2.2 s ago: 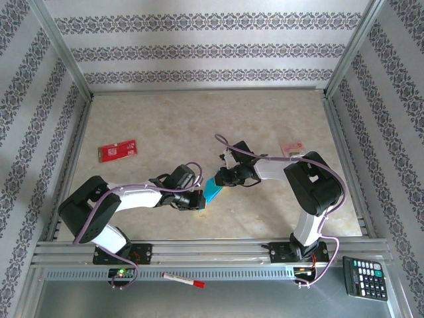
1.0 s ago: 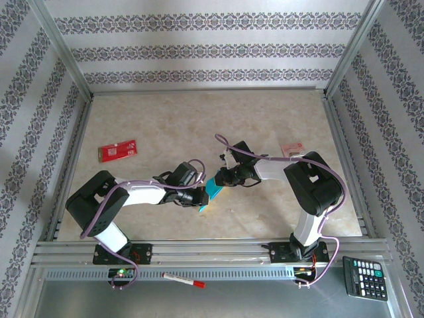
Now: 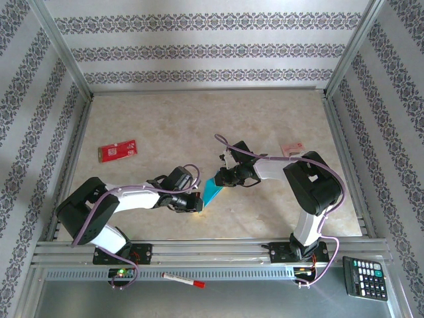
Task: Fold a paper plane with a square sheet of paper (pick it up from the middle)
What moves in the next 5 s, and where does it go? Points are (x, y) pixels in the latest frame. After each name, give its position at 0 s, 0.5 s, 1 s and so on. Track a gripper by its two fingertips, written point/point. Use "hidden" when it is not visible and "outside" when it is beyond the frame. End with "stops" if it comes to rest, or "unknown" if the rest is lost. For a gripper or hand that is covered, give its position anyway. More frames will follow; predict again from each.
robot's right gripper: (216, 184)/(218, 184) (216, 184)/(218, 184) (216, 184)/(218, 184) (216, 184)/(218, 184) (216, 183)/(218, 183) (211, 184)/(213, 184) (209, 198)/(209, 198) (206, 199)/(207, 199) (207, 198)/(208, 198) (211, 193)/(212, 193) (216, 188)/(217, 188)

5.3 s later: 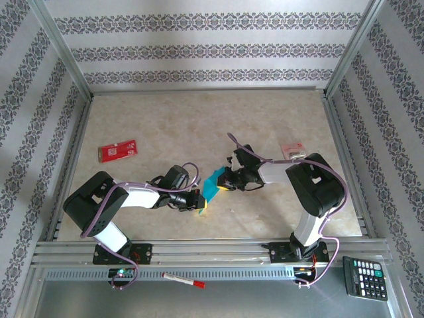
blue folded paper: (214, 185) (214, 185) (214, 185) (214, 184) (214, 185) (212, 186) (211, 186) (214, 185) (212, 184) (201, 187) (203, 185)
robot's left gripper: (206, 207)/(206, 207) (206, 206)/(206, 206) (206, 206)/(206, 206) (206, 207)/(206, 207) (205, 205)/(209, 204) (170, 174)/(177, 169) (169, 177)/(177, 172) (169, 179)/(177, 174) (165, 180)/(174, 172) (172, 183)/(182, 175) (186, 195)/(196, 189)
robot's right gripper: (218, 185)/(219, 185) (222, 181)/(222, 181) (226, 175)/(227, 175) (231, 169)/(231, 169) (241, 156)/(243, 157) (212, 178)/(230, 178) (206, 183)/(226, 180) (221, 181)/(223, 181) (201, 170)/(201, 170) (211, 183)/(211, 183) (211, 184)/(211, 184)

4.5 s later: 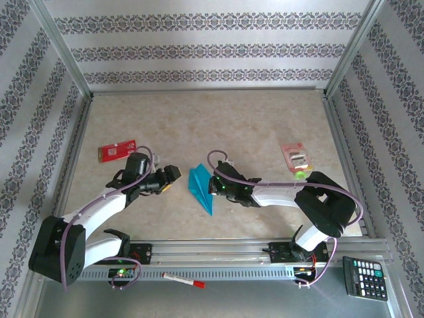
blue folded paper: (201, 187) (203, 185) (203, 185) (204, 185) (205, 184) (206, 184) (207, 184) (209, 185) stops
robot's left gripper: (172, 182)/(181, 175) (186, 195)/(196, 189) (192, 185)/(200, 181) (196, 184)/(197, 183) (193, 183)/(193, 183) (194, 185)/(195, 185) (195, 183)/(199, 180) (194, 181)/(201, 176) (187, 171)/(196, 166) (126, 143)/(148, 135) (118, 151)/(141, 148)
robot's right gripper: (211, 183)/(211, 183) (211, 184)/(211, 184) (211, 183)/(211, 183) (213, 185)/(213, 185) (217, 184)/(217, 184) (219, 185)/(219, 185) (218, 185)/(222, 186) (221, 178)/(227, 180) (233, 161)/(247, 165) (288, 139)/(312, 146) (286, 142)/(309, 147)

